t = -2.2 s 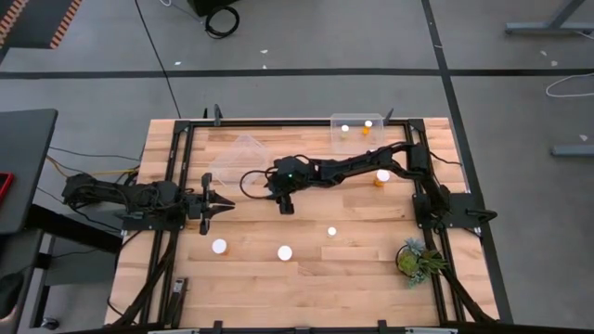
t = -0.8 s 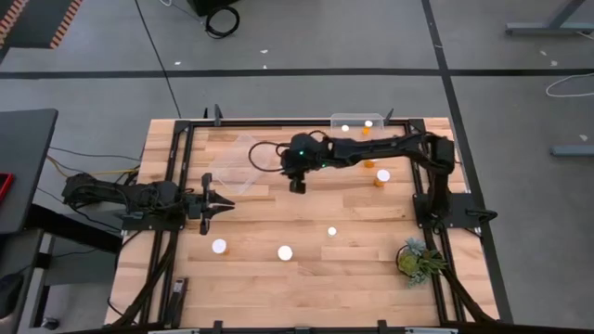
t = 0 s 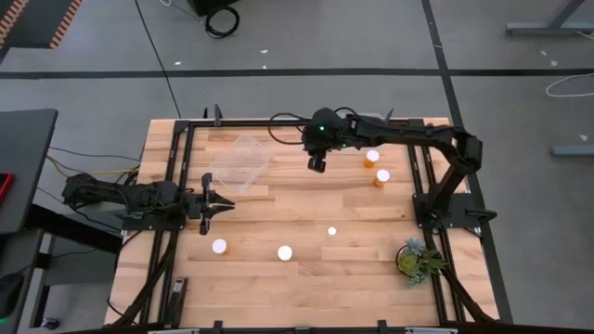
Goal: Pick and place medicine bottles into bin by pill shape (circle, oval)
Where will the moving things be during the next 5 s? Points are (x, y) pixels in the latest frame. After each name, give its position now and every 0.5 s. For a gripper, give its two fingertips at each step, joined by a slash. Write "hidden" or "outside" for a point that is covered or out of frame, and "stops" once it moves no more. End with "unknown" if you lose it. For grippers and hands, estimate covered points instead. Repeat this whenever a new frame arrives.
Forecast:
robot's right gripper: (305, 150)/(307, 142) (320, 134)/(323, 126) (337, 126)/(342, 120) (345, 135)/(349, 129) (344, 140)/(349, 134) (346, 143)/(350, 138) (345, 139)/(350, 134) (345, 134)/(350, 129) (341, 137)/(346, 133) (339, 140)/(344, 136) (339, 141)/(345, 136)

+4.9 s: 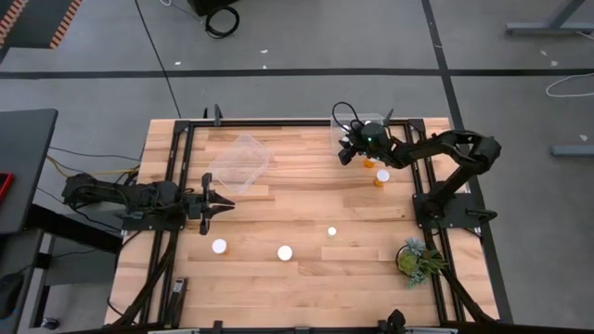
robot's right gripper: (339, 141)/(345, 136) (341, 137)/(349, 130) (333, 170)/(335, 160) (335, 204)/(336, 193) (344, 226)/(345, 214) (341, 235)/(341, 222) (335, 239)/(334, 226) (331, 240)/(330, 226) (331, 238)/(330, 228) (331, 234)/(331, 226) (334, 214)/(333, 206)

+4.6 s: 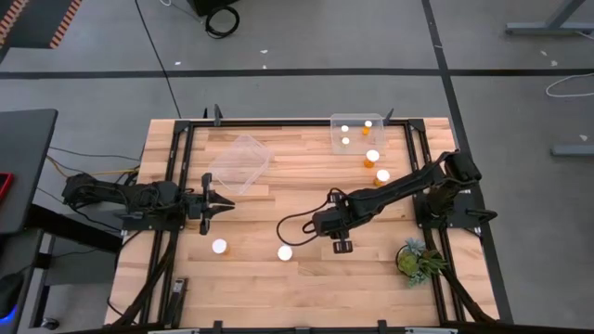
robot's right gripper: (333, 232)/(332, 223) (334, 209)/(334, 201) (343, 171)/(344, 162) (355, 143)/(358, 136) (368, 133)/(372, 127) (367, 139)/(371, 133) (365, 142)/(370, 137) (364, 140)/(369, 136) (361, 138)/(366, 133) stops

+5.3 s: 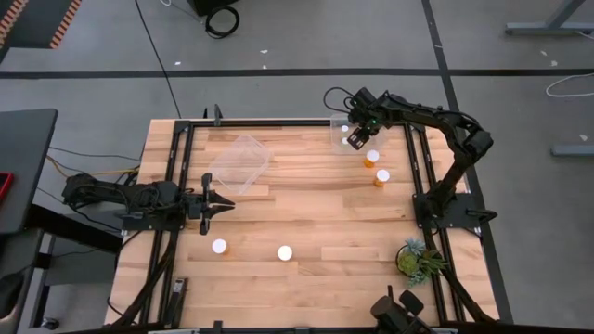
large amber pill bottle: (371, 159) (371, 159) (371, 159) (371, 159) (371, 159) (371, 158) (369, 157) (367, 156) (360, 158) (348, 161) (336, 164)
robot's right gripper: (359, 138)/(364, 132) (350, 142)/(357, 134) (356, 140)/(362, 131) (369, 150)/(378, 141) (371, 164)/(383, 154) (370, 170)/(384, 159) (365, 163)/(379, 153) (365, 160)/(379, 152) (367, 160)/(377, 154) (357, 169)/(366, 162) (338, 166)/(347, 157)

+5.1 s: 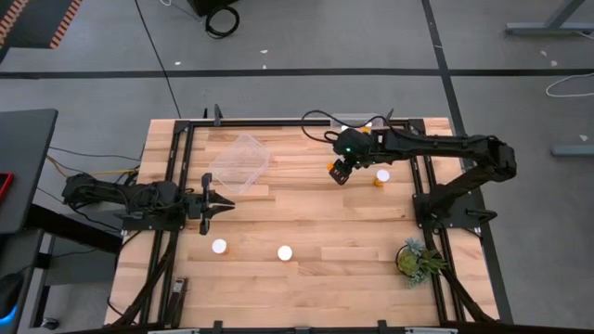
large amber pill bottle: (334, 164) hidden hidden hidden (294, 181) stops
robot's right gripper: (335, 166)/(344, 157) (308, 168)/(314, 156) (292, 177)/(296, 165) (293, 185)/(296, 174) (294, 182)/(298, 167) (311, 179)/(315, 164) (329, 189)/(333, 174) (342, 184)/(346, 171) (362, 172)/(369, 159) (382, 175)/(394, 161) (378, 181)/(391, 166)

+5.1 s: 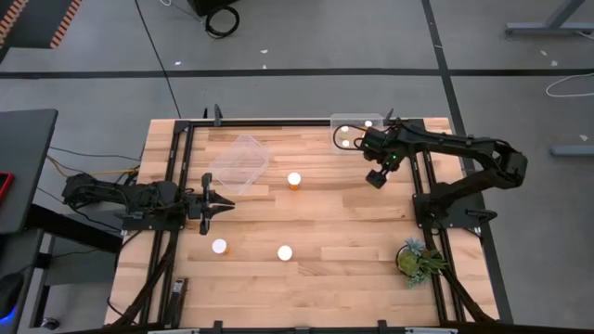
large amber pill bottle: (381, 178) (381, 178) (381, 178) hidden hidden hidden hidden (296, 208) stops
robot's right gripper: (376, 180)/(389, 165) (377, 184)/(389, 170) (376, 183)/(386, 172) (368, 180)/(377, 171) (355, 191)/(362, 181) (321, 202)/(325, 189) (301, 210)/(303, 196) (298, 214)/(299, 201) (296, 213)/(299, 195) (310, 187)/(314, 167) (335, 169)/(342, 149)

